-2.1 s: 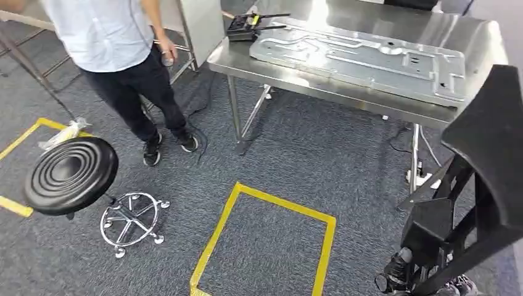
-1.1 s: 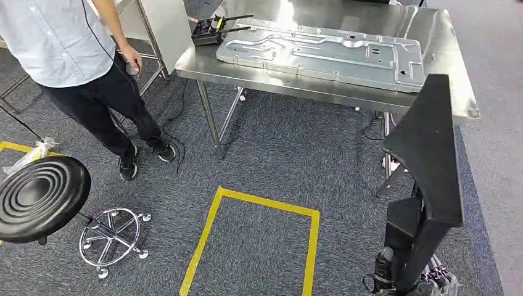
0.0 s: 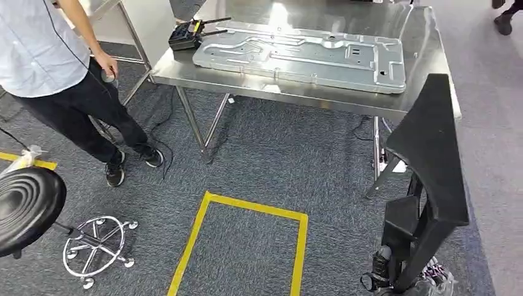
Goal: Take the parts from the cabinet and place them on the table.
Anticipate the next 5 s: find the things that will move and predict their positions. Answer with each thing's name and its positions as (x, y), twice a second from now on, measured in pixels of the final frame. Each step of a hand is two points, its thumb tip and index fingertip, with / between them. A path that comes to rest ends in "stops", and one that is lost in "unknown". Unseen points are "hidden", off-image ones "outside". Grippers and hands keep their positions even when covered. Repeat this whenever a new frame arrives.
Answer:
black plastic license plate holder: (423, 192) (420, 192) (424, 192) (421, 191) (425, 191) (423, 191) (430, 191) (440, 186) (453, 189) (476, 184) (476, 168)
five-fingered robot hand: (386, 249)/(418, 249) (384, 249)/(416, 249) (385, 249)/(417, 249) (384, 249)/(416, 248) (384, 250)/(417, 250) (384, 250)/(418, 249) (387, 250)/(420, 251) (389, 248)/(423, 250) (394, 248)/(427, 252) (403, 243)/(432, 247) (411, 226)/(439, 227)
human hand on the right: (112, 77)/(117, 79) (111, 80)/(116, 82) (99, 90)/(104, 92) (101, 93)/(106, 96) (94, 106)/(100, 107) (95, 111)/(101, 113) (88, 126)/(93, 127) (85, 131)/(91, 133) (78, 146)/(83, 146) (75, 153)/(81, 154) (65, 166)/(71, 166)

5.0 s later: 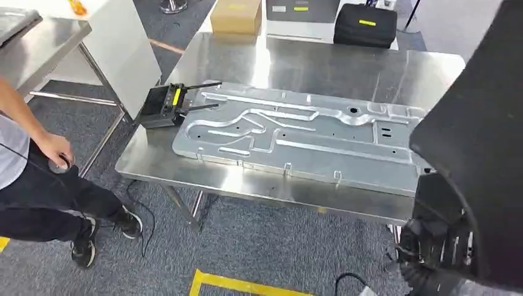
black plastic license plate holder: (476, 168) (455, 153) (433, 139) (405, 125) (366, 109) (382, 105) (405, 110) (394, 125) (361, 146) (353, 150) (353, 150)
five-fingered robot hand: (411, 226)/(439, 227) (409, 223)/(437, 219) (407, 221)/(436, 212) (399, 208)/(425, 195) (383, 180)/(402, 165) (386, 146)/(403, 133) (391, 127)/(409, 118) (373, 130)/(392, 127) (350, 160)/(357, 135) (338, 182)/(341, 135) (328, 181)/(341, 132)
human hand on the right: (65, 166)/(71, 166) (58, 175)/(67, 174) (51, 184)/(64, 181) (47, 188)/(62, 185) (49, 187)/(64, 184) (51, 186)/(66, 182) (52, 185)/(67, 181) (52, 185)/(67, 181) (54, 186)/(68, 181) (56, 186)/(69, 182) (58, 184)/(69, 181)

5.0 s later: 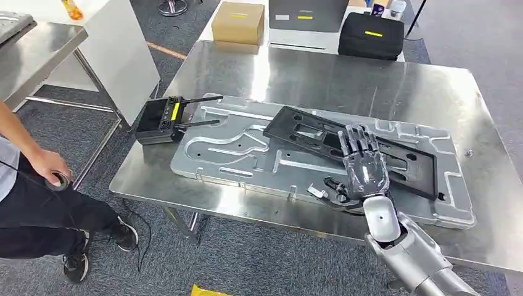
black plastic license plate holder: (353, 150) (353, 150) (353, 150) (357, 151) (347, 148) (344, 143) (349, 135) (351, 126) (352, 116) (353, 106) (346, 96)
five-fingered robot hand: (328, 181)/(341, 132) (346, 214)/(391, 146) (425, 286)/(498, 270) (433, 285)/(517, 268) (426, 274)/(519, 230) (421, 269)/(513, 217) (422, 271)/(510, 219) (427, 276)/(515, 224) (431, 279)/(517, 229) (435, 281)/(516, 235) (438, 284)/(516, 239)
human hand on the right: (58, 184)/(69, 181) (56, 184)/(66, 182) (57, 184)/(68, 181) (60, 183)/(70, 181) (56, 183)/(67, 181) (57, 177)/(68, 175) (66, 167)/(76, 165) (73, 157)/(82, 155) (80, 147)/(89, 146) (89, 137)/(97, 136) (94, 130)/(102, 130)

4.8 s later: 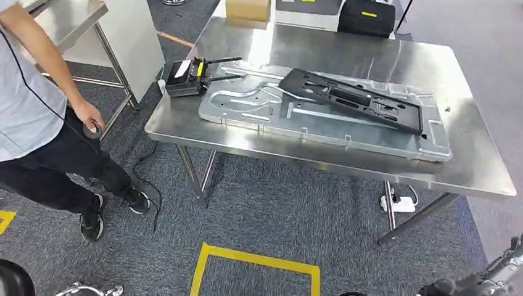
black plastic license plate holder: (353, 101) (341, 91) (345, 85) (336, 74) (337, 66) (332, 59) (329, 53) (330, 49) (329, 44) (326, 38) (328, 31)
five-fingered robot hand: (437, 283)/(516, 239) (439, 285)/(516, 240) (443, 286)/(514, 244) (452, 285)/(507, 245) outside outside outside outside outside outside outside
human hand on the right: (94, 131)/(102, 131) (96, 127)/(104, 126) (105, 115)/(112, 115) (105, 109)/(112, 109) (110, 97)/(117, 98) (110, 90)/(117, 91) (113, 84)/(120, 85) (119, 79)/(125, 80) (124, 73)/(130, 74) (126, 67)/(132, 67) (130, 59)/(136, 59)
human hand on the left: outside outside outside outside outside outside outside outside (7, 99)/(2, 105) (10, 94)/(3, 104) (8, 88)/(5, 95)

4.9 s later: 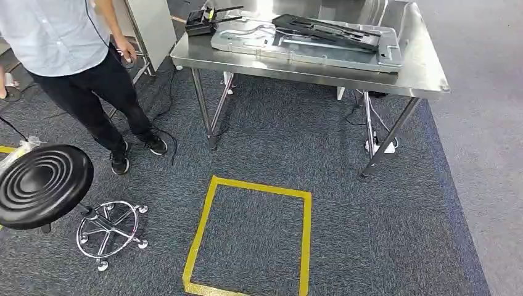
black plastic license plate holder: (328, 33) (327, 27) (322, 22) (324, 22) (304, 19) (258, 14) (216, 14) (163, 19) (112, 28) (63, 42) (15, 57)
human hand on the right: (129, 61)/(135, 61) (132, 54)/(138, 54) (129, 53)/(137, 53) (126, 49)/(139, 49) (107, 53)/(121, 54) (58, 70)/(73, 71) (16, 81)/(34, 79) outside outside outside outside
human hand on the left: (7, 90)/(3, 97) (13, 81)/(10, 89) (18, 78)/(14, 87) (17, 74)/(14, 82) (7, 77)/(3, 85) outside outside outside outside outside outside

